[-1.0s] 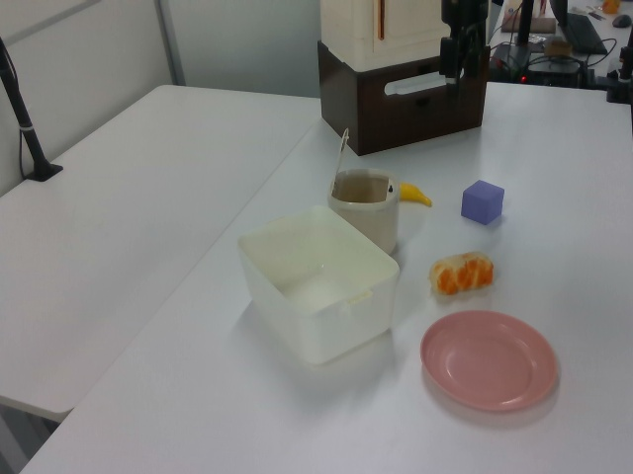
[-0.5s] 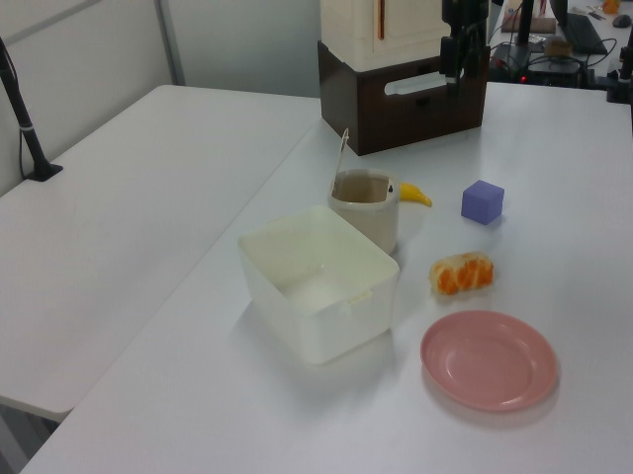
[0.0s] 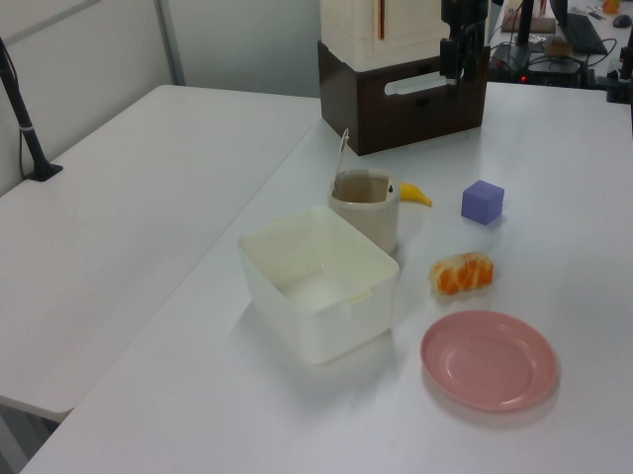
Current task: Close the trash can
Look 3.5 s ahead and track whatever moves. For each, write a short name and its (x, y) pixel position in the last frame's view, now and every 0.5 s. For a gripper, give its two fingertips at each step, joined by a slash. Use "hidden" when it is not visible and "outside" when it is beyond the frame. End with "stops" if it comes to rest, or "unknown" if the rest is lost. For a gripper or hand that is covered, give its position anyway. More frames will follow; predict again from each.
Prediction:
beige trash can lid: (340, 161) (340, 161) (340, 161) (342, 162) (355, 171) (362, 183) (364, 188) (365, 189)
gripper: (468, 83)/(452, 98) (417, 91)/(415, 92) (328, 108)/(328, 108) (339, 138)/(339, 138) (357, 160)/(357, 160) (367, 183)/(367, 183) (367, 191)/(367, 191) (372, 181)/(372, 182)

